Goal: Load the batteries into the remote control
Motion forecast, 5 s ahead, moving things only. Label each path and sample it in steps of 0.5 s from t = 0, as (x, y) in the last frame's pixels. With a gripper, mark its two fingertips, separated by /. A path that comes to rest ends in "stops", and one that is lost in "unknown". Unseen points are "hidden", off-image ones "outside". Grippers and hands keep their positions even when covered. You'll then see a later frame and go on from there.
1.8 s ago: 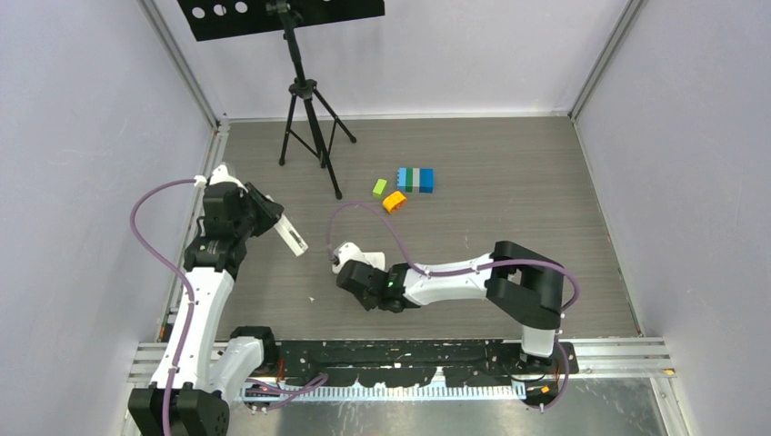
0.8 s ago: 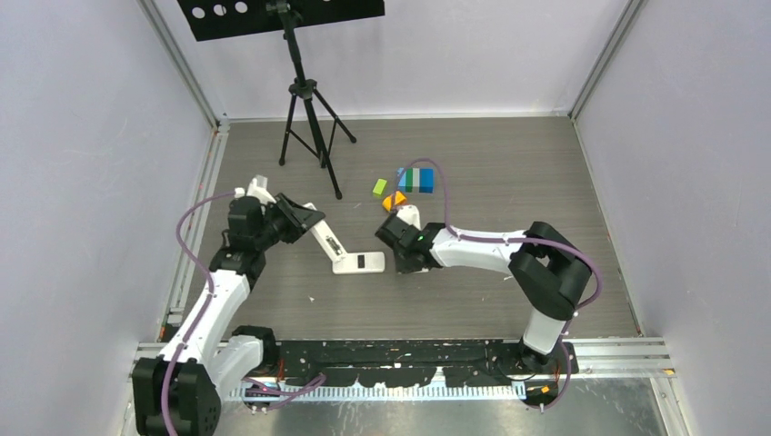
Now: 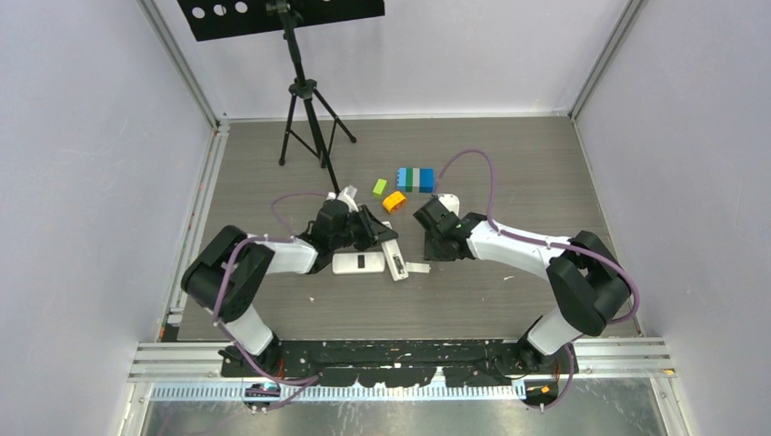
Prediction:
small white battery cover: (417, 267) (417, 267) (417, 267) (417, 267) (432, 267) (449, 266) stops
robot's left gripper: (392, 236)/(395, 233) (390, 239)/(394, 237) (380, 244)/(384, 241) (384, 243)/(388, 240) (386, 239)/(390, 236) (401, 235)/(406, 232) (385, 237)/(402, 226) (365, 245)/(388, 235) (366, 242)/(390, 237) (371, 242)/(395, 239) (372, 243)/(395, 240)
robot's right gripper: (430, 255)/(438, 255) (428, 257)/(437, 257) (418, 259)/(433, 259) (406, 263)/(419, 263) (415, 265)/(419, 264) (440, 265)/(440, 265) (440, 265)/(442, 265) (441, 264)/(462, 266) (437, 260)/(461, 271) (437, 259)/(451, 268) (439, 261)/(453, 268)

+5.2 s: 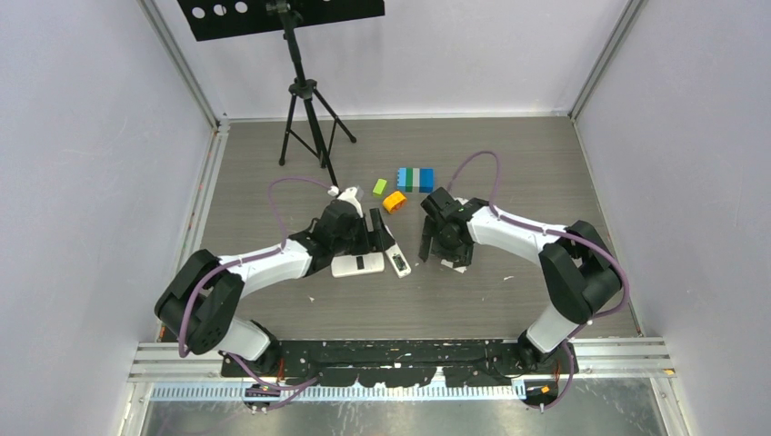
robot's left gripper: (369, 242)/(392, 239) (356, 236)/(378, 231) (358, 236)/(380, 231) (361, 229)/(383, 223) (362, 230)/(384, 223) (363, 231)/(384, 225) (364, 231)/(385, 225) (366, 232)/(386, 225) stops
robot's right gripper: (426, 260)/(454, 265) (437, 262)/(462, 251) (442, 267)/(463, 257) (452, 259)/(459, 258) (448, 254)/(465, 255) (445, 247)/(459, 248) (443, 248)/(459, 248) (445, 252)/(463, 252) (446, 253)/(456, 252) (447, 252)/(459, 252) (444, 255)/(465, 253)

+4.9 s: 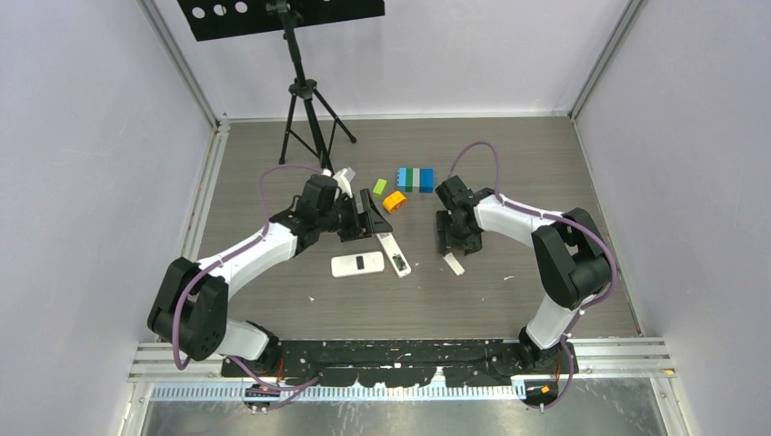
small white battery cover: (453, 263) (449, 257) (449, 257) (449, 257) (448, 254) (445, 255) (443, 250) (440, 227) (438, 213) (438, 211) (437, 199)
robot's left gripper: (371, 233)/(391, 227) (371, 233)/(390, 227) (374, 234)/(393, 228) (411, 255)/(426, 255) (432, 258)/(445, 257) (441, 252)/(449, 251) (443, 253)/(444, 253) (439, 223)/(439, 223) (434, 215)/(435, 216) (435, 214)/(436, 215) (422, 201)/(441, 224)
robot's right gripper: (445, 254)/(465, 253) (445, 249)/(465, 248) (444, 246)/(461, 245) (444, 245)/(457, 247) (445, 241)/(457, 245) (443, 241)/(454, 246) (447, 229)/(461, 238) (446, 208)/(452, 218) (440, 206)/(445, 214) (438, 207)/(440, 211) (439, 206)/(439, 206)

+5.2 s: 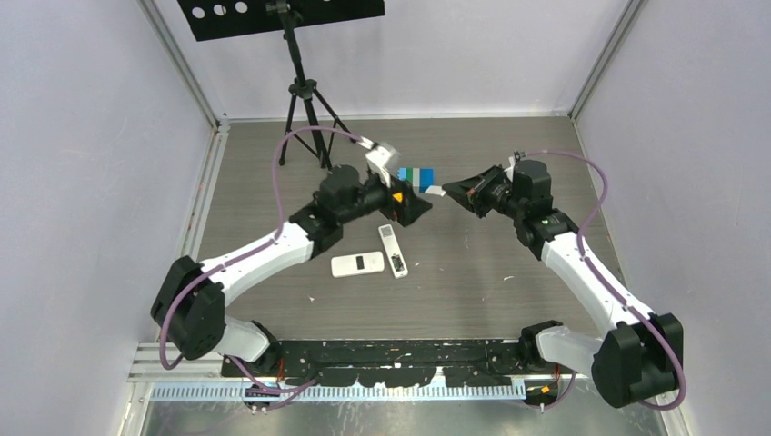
small white battery cover: (436, 190) (428, 181) (426, 181) (426, 181) (424, 186) (411, 231) (403, 268) (412, 263) (412, 258) (410, 250) (410, 246)
robot's left gripper: (408, 186)/(431, 203) (410, 175)/(418, 169) (419, 172)/(419, 170) (420, 174)/(420, 174) (419, 174)/(419, 173) (375, 200)/(395, 193) (356, 217)/(381, 212) (350, 225)/(375, 222) (356, 234)/(370, 232) (361, 241)/(372, 238) (364, 241)/(371, 239)
robot's right gripper: (445, 188)/(445, 188) (440, 178)/(440, 178) (436, 176)/(436, 176) (433, 176)/(434, 180) (432, 182)/(432, 182) (408, 237)/(408, 237) (404, 279)/(404, 279) (414, 260)/(414, 260) (420, 244)/(420, 244) (413, 242)/(413, 242) (413, 245)/(413, 245)

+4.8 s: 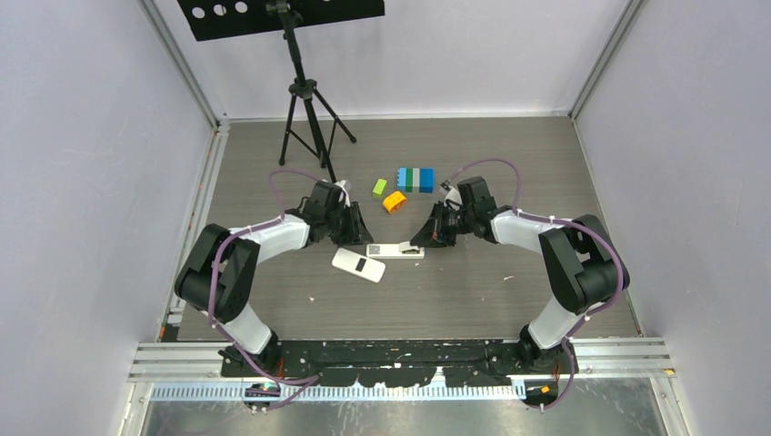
robot's right gripper: (412, 244)/(412, 244) (416, 248)/(416, 248) (417, 246)/(417, 246) (419, 248)/(419, 248) (420, 246)/(420, 246) (420, 248)/(420, 248) (418, 248)/(418, 248) (417, 249)/(424, 252) (419, 251)/(433, 256) stops

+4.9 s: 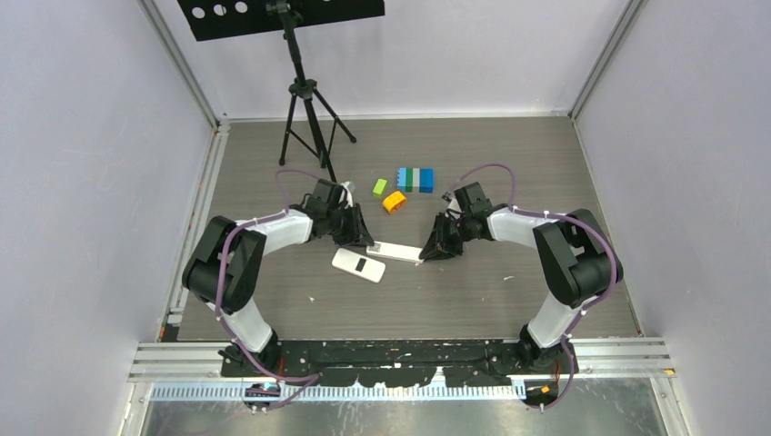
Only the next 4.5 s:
robot's left gripper: (367, 244)/(373, 243) (367, 245)/(373, 243) (366, 245)/(373, 243) (367, 245)/(372, 243) (367, 245)/(372, 244) (367, 245)/(373, 244) (368, 245)/(373, 244) (362, 241)/(375, 238) (326, 210)/(358, 205) (269, 224)/(307, 220)
robot's right gripper: (421, 257)/(424, 258) (424, 254)/(434, 258) (428, 256)/(434, 258) (429, 244)/(436, 245) (423, 255)/(426, 256) (423, 255)/(423, 255) (422, 255)/(422, 255) (420, 251)/(425, 252) (459, 213)/(485, 219) (559, 209)/(596, 227)

